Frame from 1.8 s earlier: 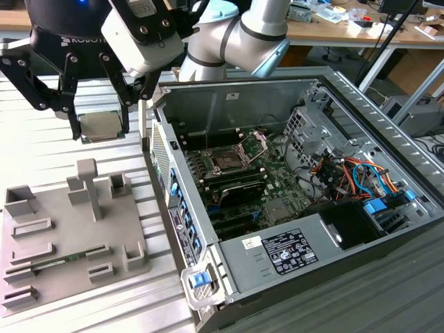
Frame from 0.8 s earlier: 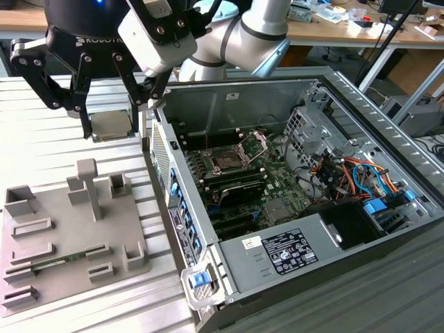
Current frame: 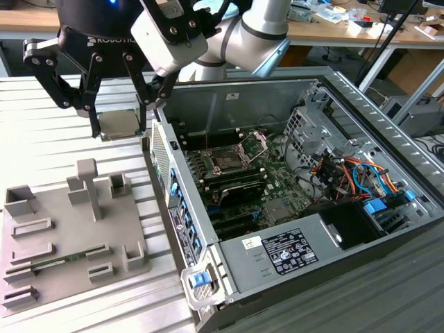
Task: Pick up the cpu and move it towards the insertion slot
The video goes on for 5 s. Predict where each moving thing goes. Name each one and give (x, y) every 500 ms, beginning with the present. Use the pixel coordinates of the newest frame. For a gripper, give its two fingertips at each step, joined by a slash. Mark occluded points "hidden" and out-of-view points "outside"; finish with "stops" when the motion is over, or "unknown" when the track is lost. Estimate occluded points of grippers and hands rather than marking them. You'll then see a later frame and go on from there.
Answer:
silver square CPU: (119, 125) (136, 123) (141, 123) (146, 122) (151, 122) (155, 121) (159, 121) (163, 120) (168, 120) (172, 120) (177, 119)
gripper: (138, 128)/(99, 133) (153, 126)/(115, 131) (157, 125)/(120, 131) (161, 125)/(124, 130) (166, 124)/(130, 129) (170, 124)/(134, 129) (174, 123)/(138, 128) (177, 123)/(142, 128) (180, 122)/(145, 128) (185, 122)/(151, 127) (190, 121)/(156, 126)

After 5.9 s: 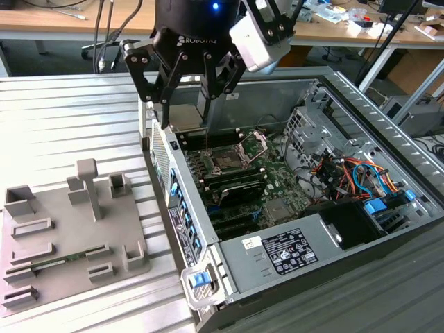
silver square CPU: (186, 118) (191, 118) (195, 118) (199, 117) (203, 117) (207, 116) (212, 116) (215, 115) (219, 115) (224, 114) (228, 114)
gripper: (198, 120)/(165, 125) (202, 120)/(170, 125) (207, 119)/(174, 124) (210, 119)/(178, 124) (214, 118)/(183, 123) (218, 118)/(187, 123) (222, 117)/(191, 122) (225, 117)/(195, 122) (229, 117)/(199, 121) (233, 116)/(203, 120) (238, 116)/(209, 120)

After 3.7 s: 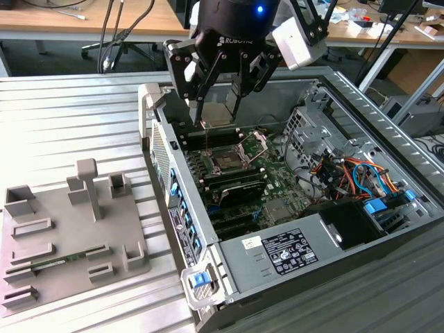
silver square CPU: (216, 115) (221, 115) (226, 114) (230, 114) (234, 114) (236, 113) (236, 113) (238, 113) (239, 113) (241, 113) (243, 113)
gripper: (227, 117)/(197, 121) (231, 116)/(201, 121) (235, 116)/(205, 120) (240, 115)/(211, 120) (244, 115)/(215, 119) (245, 115)/(217, 119) (246, 115)/(218, 119) (247, 115)/(219, 119) (249, 115)/(221, 119) (250, 115)/(222, 119) (252, 115)/(224, 119)

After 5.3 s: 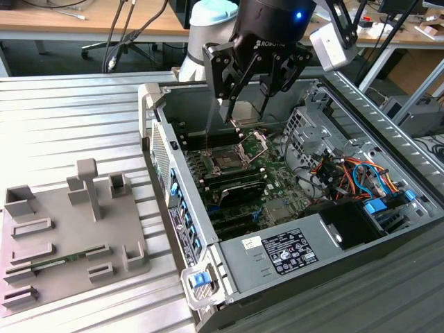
silver square CPU: (245, 113) (247, 113) (249, 113) (251, 113) (253, 114) (254, 114) (256, 114) (258, 114) (260, 114) (262, 114) (263, 114)
gripper: (253, 115)/(226, 119) (255, 115)/(228, 119) (257, 115)/(230, 119) (259, 115)/(232, 119) (261, 115)/(234, 120) (262, 115)/(236, 120) (264, 115)/(238, 119) (266, 115)/(239, 119) (267, 115)/(241, 119) (269, 115)/(244, 119) (271, 115)/(245, 119)

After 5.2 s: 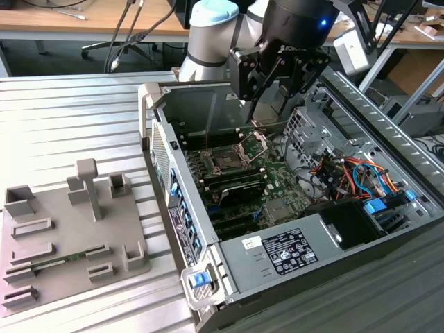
silver square CPU: (264, 114) (266, 115) (267, 115) (269, 116) (270, 116) (271, 116) (272, 117) (273, 117) (275, 117) stops
gripper: (272, 115)/(246, 119) (273, 116)/(248, 120) (274, 116)/(249, 120) (275, 117)/(250, 121) (276, 117)/(252, 121) (277, 117)/(253, 121) (278, 118)/(254, 122) (279, 118)/(255, 122) (280, 118)/(256, 122) stops

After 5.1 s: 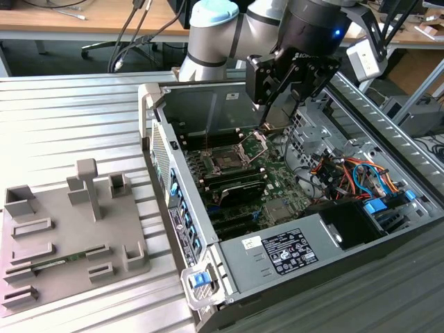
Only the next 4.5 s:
silver square CPU: (277, 117) (280, 117) (281, 117) (283, 117) (284, 117) (286, 117) (287, 117) (289, 117) stops
gripper: (283, 118)/(260, 122) (285, 118)/(262, 122) (287, 118)/(263, 122) (288, 118)/(265, 122) (289, 118)/(266, 122) (291, 119)/(268, 122) (292, 119)/(269, 122) (293, 119)/(271, 123) stops

